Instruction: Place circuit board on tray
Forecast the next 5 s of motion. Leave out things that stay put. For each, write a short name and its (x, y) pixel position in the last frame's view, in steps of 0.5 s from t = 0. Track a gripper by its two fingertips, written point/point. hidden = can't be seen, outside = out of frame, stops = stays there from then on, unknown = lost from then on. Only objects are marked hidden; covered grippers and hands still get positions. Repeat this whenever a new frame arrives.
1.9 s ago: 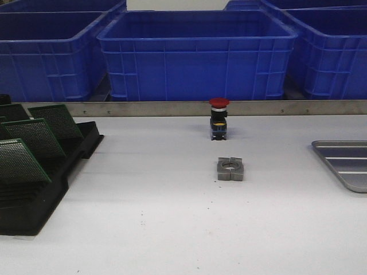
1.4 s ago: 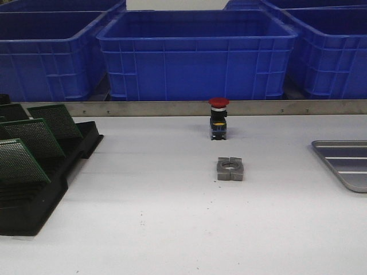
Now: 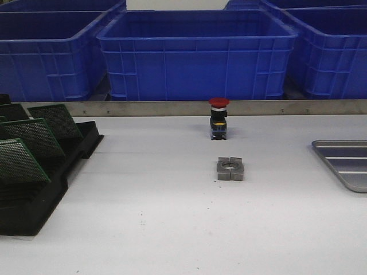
green perforated circuit board: hidden hidden hidden (19, 137) (85, 143) (151, 150) (191, 154) (191, 154) (193, 151) (197, 152) (254, 154)
robot's left gripper: outside outside outside (5, 90)/(5, 90) (161, 93)/(161, 93) (197, 127)/(197, 127) (197, 126)/(197, 126) (197, 126)/(197, 126) (199, 123)/(199, 123) (203, 120)/(204, 119) (197, 121)/(216, 111)
robot's right gripper: outside outside outside outside outside outside outside (326, 97)/(323, 103) (249, 141)/(245, 147) (223, 138)/(222, 139) (290, 210)/(290, 210)

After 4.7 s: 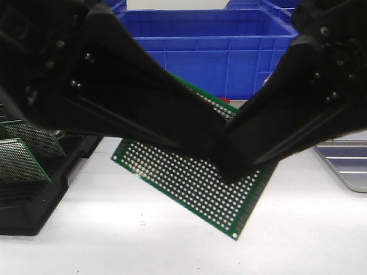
green perforated circuit board: (200, 154) (291, 154) (354, 142) (363, 136) (359, 155) (361, 161) (362, 166) stops
green perforated circuit board: (13, 162) (13, 162) (13, 162) (13, 162) (13, 162) (13, 162) (13, 162) (13, 162) (16, 138) (63, 99) (137, 98)
robot's left gripper: (200, 120)/(211, 114) (197, 121)/(216, 111) (197, 121)/(216, 111) (197, 121)/(216, 110) (198, 120)/(216, 110) (86, 99)/(88, 108) (17, 98)/(15, 127) (21, 160)/(17, 181) (16, 142)/(16, 143) (70, 85)/(71, 85) (145, 76)/(145, 76)
robot's right gripper: (222, 136)/(222, 137) (334, 211)/(334, 211) outside outside (353, 141)/outside (362, 108)/outside (358, 112)/outside (358, 112)/outside (357, 107)/outside (321, 113)/(337, 106) (237, 101)/(238, 98)

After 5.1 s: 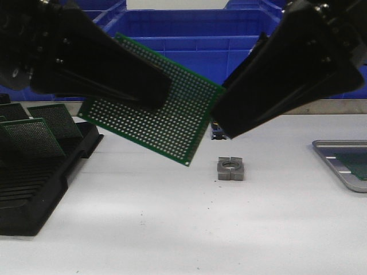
green perforated circuit board: (152, 100) (165, 86) (178, 107) (256, 138) (366, 93) hidden hidden hidden hidden hidden hidden
robot's left gripper: (160, 75)/(160, 75) (178, 57)/(178, 57) (178, 51)/(187, 36) (176, 43)/(191, 15) (172, 42)/(188, 16) (172, 42)/(188, 16) (171, 40)/(188, 15) outside outside outside outside
robot's right gripper: (226, 99)/(227, 97) (202, 76)/(202, 79) (204, 79)/(204, 80) (276, 131)/(276, 131) outside outside outside outside outside outside outside

